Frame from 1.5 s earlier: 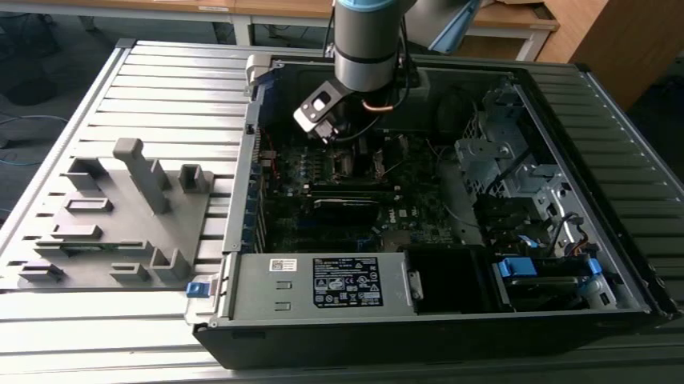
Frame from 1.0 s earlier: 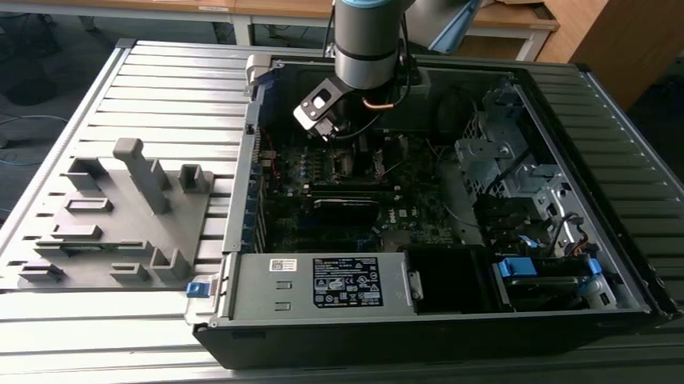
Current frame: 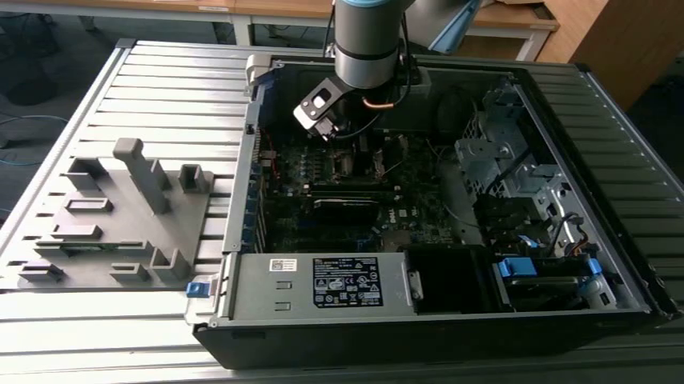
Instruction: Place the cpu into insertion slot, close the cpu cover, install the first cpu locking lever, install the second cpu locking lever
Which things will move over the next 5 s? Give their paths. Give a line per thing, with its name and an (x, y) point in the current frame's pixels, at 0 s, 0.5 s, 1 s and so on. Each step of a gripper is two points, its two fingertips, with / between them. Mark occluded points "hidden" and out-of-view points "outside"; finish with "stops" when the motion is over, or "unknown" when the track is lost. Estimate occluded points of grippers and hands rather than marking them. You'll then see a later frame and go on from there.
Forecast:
gripper: (362, 174)/(359, 152) (362, 174)/(359, 152) (361, 169)/(360, 158) (361, 166)/(360, 162) stops

